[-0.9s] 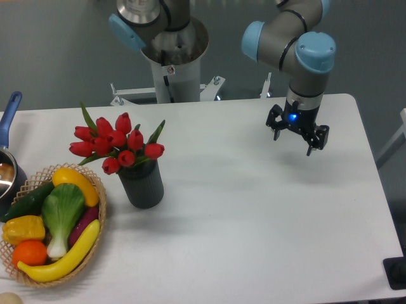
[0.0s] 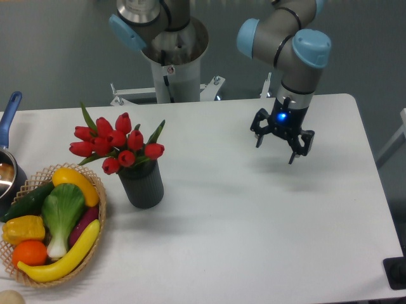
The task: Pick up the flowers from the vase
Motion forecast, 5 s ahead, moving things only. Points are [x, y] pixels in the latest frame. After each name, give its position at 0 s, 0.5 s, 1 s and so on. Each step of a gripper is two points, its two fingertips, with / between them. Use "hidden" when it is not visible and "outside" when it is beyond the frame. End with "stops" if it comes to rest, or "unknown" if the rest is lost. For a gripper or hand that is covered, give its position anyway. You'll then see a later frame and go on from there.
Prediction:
red tulip bouquet: [119, 144] [119, 144] [119, 144] [119, 144] [117, 144] [110, 144] [105, 134] [100, 118] [99, 99] [115, 87] [201, 105]
dark cylindrical vase: [141, 181] [141, 181] [141, 181] [141, 181] [141, 181] [137, 179] [134, 177] stops
gripper: [290, 160]/[259, 145] [251, 171]/[220, 152] [198, 159]/[170, 137] [153, 159]/[129, 132] [137, 165]/[116, 137] [122, 156]/[121, 155] [119, 149]/[119, 149] [115, 134]/[115, 134] [114, 118]/[113, 117] [121, 108]/[121, 107] [214, 117]/[213, 117]

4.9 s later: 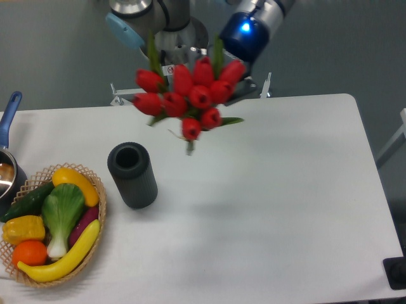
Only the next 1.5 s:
red tulip bouquet: [190, 96] [242, 137] [270, 158] [274, 167]
gripper: [192, 112]/[191, 111] [256, 141]/[255, 141] [280, 148]/[279, 147] [287, 152]/[286, 151]

